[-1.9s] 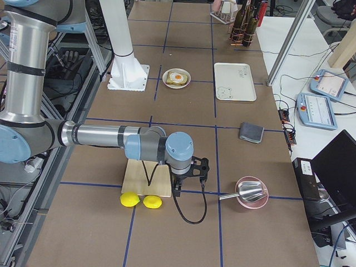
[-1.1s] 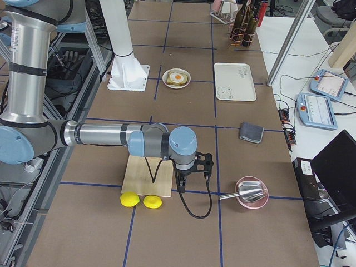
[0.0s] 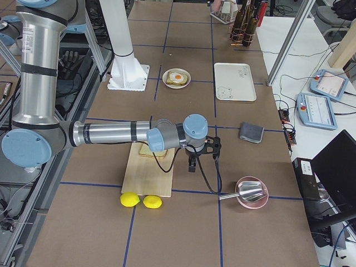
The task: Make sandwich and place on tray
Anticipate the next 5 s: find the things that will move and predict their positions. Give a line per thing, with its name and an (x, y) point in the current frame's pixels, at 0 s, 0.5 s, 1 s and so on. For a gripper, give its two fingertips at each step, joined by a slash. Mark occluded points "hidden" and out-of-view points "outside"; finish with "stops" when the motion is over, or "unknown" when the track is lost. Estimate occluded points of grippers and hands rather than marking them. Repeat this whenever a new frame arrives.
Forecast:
plain bread slice: (153, 151) (153, 151) (153, 151) (153, 151) (153, 151) (153, 152) (153, 152) (153, 152) (157, 143) (161, 133) (165, 122)
robot's left gripper: (208, 3)/(208, 7) (204, 12)/(204, 15) (201, 18)/(201, 19) stops
robot's right gripper: (194, 150)/(192, 167) (187, 142)/(185, 158) (169, 143)/(166, 158) (158, 146)/(155, 161) (156, 146)/(153, 160) (153, 148)/(150, 162) (152, 151)/(150, 162) (151, 155)/(150, 158) (152, 151)/(152, 153) (157, 142)/(157, 142) (167, 121)/(167, 122)

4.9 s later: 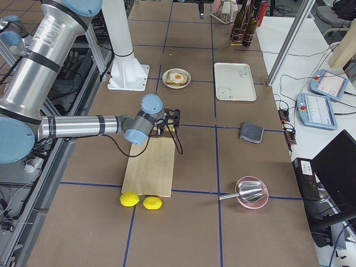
plain bread slice: (164, 127) (169, 110) (174, 93) (178, 79) stops
robot's left gripper: (200, 18)/(201, 19) (200, 18)/(201, 20) (200, 18)/(201, 20) (200, 18)/(201, 20) (200, 19)/(201, 21) (201, 20)/(202, 22) (201, 22)/(202, 24) (198, 34)/(200, 36) (189, 48)/(191, 52) (181, 59)/(182, 63) (176, 66)/(177, 69)
robot's right gripper: (163, 127)/(163, 128) (181, 99)/(181, 100) (182, 82)/(182, 83) (176, 75)/(176, 75) (174, 75)/(174, 76) (175, 76)/(175, 76) (178, 75)/(177, 83) (183, 78)/(182, 89) (192, 88)/(192, 99) (195, 101)/(197, 112) (196, 105)/(198, 117)

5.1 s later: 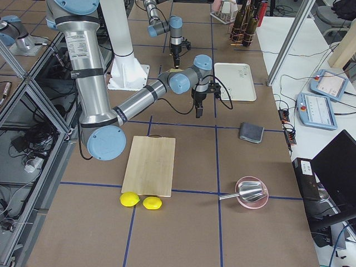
plain bread slice: (176, 77) (176, 77) (179, 74) (183, 70) (194, 68) (210, 68) (227, 68) (232, 70) (233, 73) stops
white plate with egg toast: (176, 78) (176, 78) (179, 76) (181, 73) (192, 72) (209, 73) (226, 73) (232, 75) (233, 78) stops
robot's left gripper: (175, 67)/(176, 70) (175, 69)/(176, 71) (176, 71)/(176, 71) (177, 68)/(177, 68) (186, 60)/(187, 60) (202, 59)/(202, 59) (215, 65)/(216, 65) (221, 70)/(222, 70) (221, 73)/(222, 73) (214, 69)/(220, 70) (204, 53)/(210, 55)
robot's right gripper: (196, 105)/(197, 117) (196, 106)/(198, 118) (196, 106)/(198, 118) (197, 106)/(198, 118) (197, 113)/(200, 125) (200, 132)/(204, 146) (202, 148)/(208, 163) (204, 148)/(209, 164) (204, 148)/(210, 164) (204, 148)/(210, 164) (203, 152)/(208, 168)

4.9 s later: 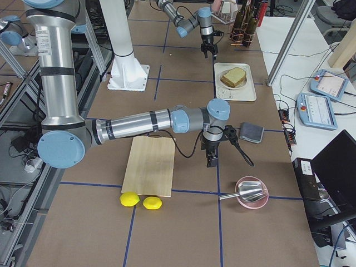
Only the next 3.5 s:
robot's left gripper: (206, 58)/(214, 60) (204, 40)/(208, 43) (210, 20)/(211, 26) outside/(209, 6) outside outside outside outside
robot's right gripper: (203, 150)/(208, 166) (198, 162)/(200, 180) (193, 168)/(192, 188) (194, 165)/(192, 185) stops

